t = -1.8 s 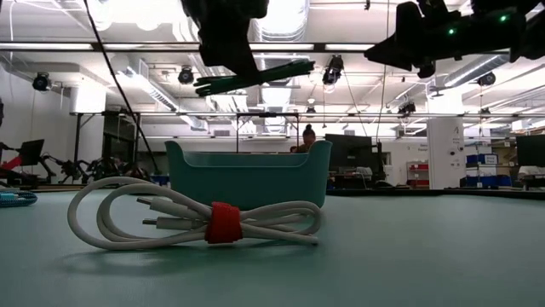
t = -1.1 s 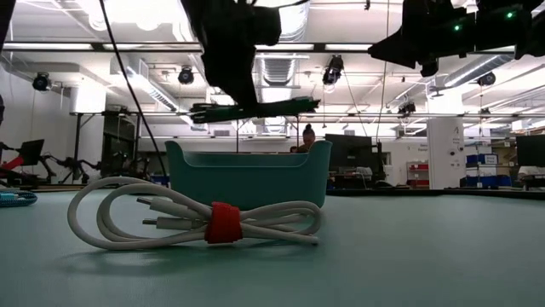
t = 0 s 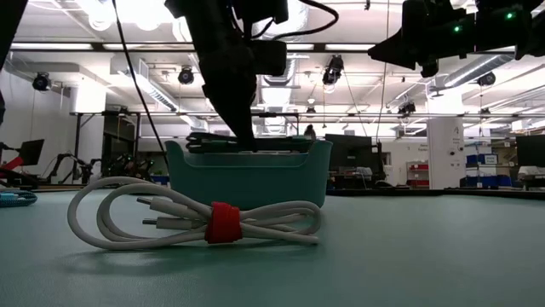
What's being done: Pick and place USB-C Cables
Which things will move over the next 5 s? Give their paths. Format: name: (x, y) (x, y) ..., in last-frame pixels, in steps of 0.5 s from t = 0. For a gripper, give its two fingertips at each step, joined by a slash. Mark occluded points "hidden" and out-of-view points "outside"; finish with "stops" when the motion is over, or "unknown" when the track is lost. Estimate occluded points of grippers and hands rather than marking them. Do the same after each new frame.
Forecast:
green bundled cable: (250, 144) (246, 157) (245, 166) hidden hidden hidden hidden hidden hidden hidden hidden
robot's left gripper: (255, 137)/(255, 137) (253, 154)/(253, 154) (252, 165)/(252, 165) (252, 171)/(252, 171) (249, 179)/(249, 179) (249, 179)/(249, 179) (249, 179)/(249, 180) (249, 179)/(249, 179) (249, 176)/(249, 176) (254, 127)/(254, 122) (226, 61)/(227, 48)

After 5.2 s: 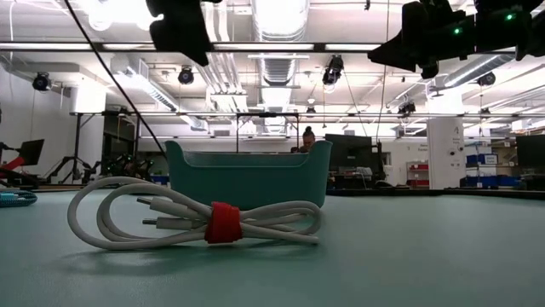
blue braided bundled cable: (12, 199) (12, 199) (12, 199) (12, 199) (12, 199) (12, 199) (15, 200) (28, 191) (84, 145) (173, 100) (235, 66)
robot's left gripper: (208, 53)/(210, 39) (110, 112)/(116, 107) (14, 159)/(19, 163) outside outside outside outside (4, 192)/(5, 193) (116, 132)/(116, 132) (204, 79)/(204, 79) (258, 22)/(259, 21)

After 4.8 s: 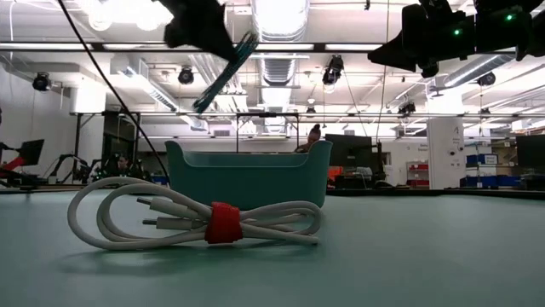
blue braided bundled cable: (227, 73) (247, 55) (268, 37) (285, 23) (285, 23) (285, 23) (284, 24) (284, 27) (271, 35) (268, 61) (266, 88)
robot's left gripper: (237, 51)/(237, 50) outside outside outside outside outside outside outside outside outside outside
robot's right gripper: (367, 56)/(370, 58) (352, 45)/(352, 49) (334, 21)/(332, 27) (299, 13)/(296, 26) (282, 5)/(280, 19) (282, 11)/(281, 17) (281, 17)/(281, 18) (281, 22)/(281, 24) (265, 42)/(266, 43) (269, 52)/(270, 53) (265, 95)/(266, 96)

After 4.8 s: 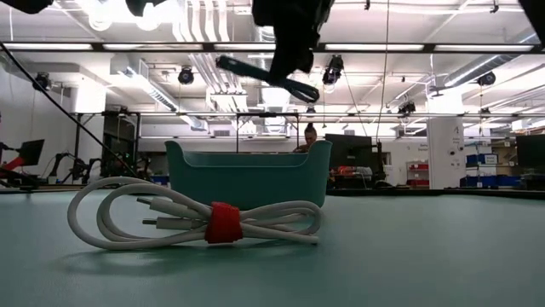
blue braided bundled cable: (268, 78) (264, 103) (259, 128) (256, 132) (251, 139) (250, 154) (249, 166) hidden hidden hidden hidden
robot's right gripper: (270, 81)/(270, 83) (258, 119)/(258, 120) (263, 131)/(264, 132) (262, 130)/(262, 131) (258, 143)/(258, 143) (257, 163)/(257, 164) (255, 181)/(256, 181) (252, 181)/(253, 181) (250, 180)/(252, 181) (242, 135)/(243, 137) (226, 76)/(226, 81)

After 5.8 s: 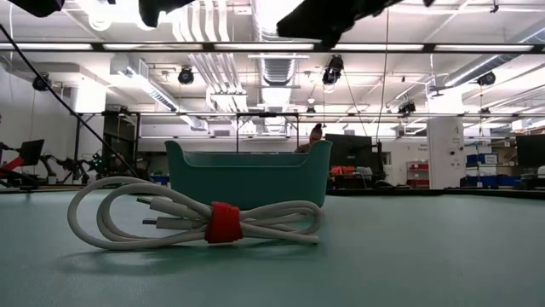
robot's left gripper: outside outside outside outside outside (242, 99)/(244, 72) (212, 126)/(207, 97) (192, 146)/(179, 121) (189, 170)/(177, 151) (176, 183)/(166, 174) (162, 186)/(157, 182)
robot's right gripper: (275, 28)/(275, 32) (321, 13)/(320, 18) (344, 9)/(343, 14) outside outside outside outside stops

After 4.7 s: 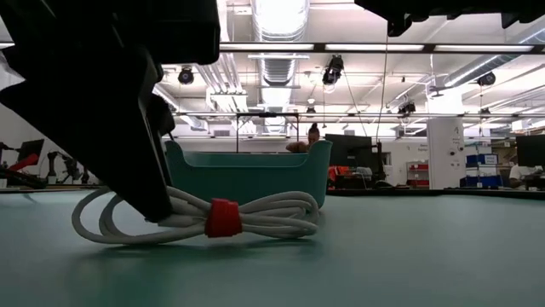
white cable with red strap: (195, 215) (186, 215) (192, 197) (219, 151) (246, 106) (259, 104) (260, 127) (256, 142) (256, 150) (255, 158) (254, 166)
robot's left gripper: (173, 183)/(165, 176) (157, 186)/(154, 184) (161, 127)/(159, 124) (205, 30)/(204, 25) (226, 59)/(225, 57) (251, 87)/(250, 87) (246, 118)/(245, 118) (244, 132)/(244, 132) (246, 135)/(246, 135) (249, 147)/(249, 147) (249, 160)/(249, 161)
robot's right gripper: outside outside outside outside (354, 2)/(353, 6) (354, 11)/(353, 14) (353, 21)/(353, 24) (353, 22)/(353, 25) stops

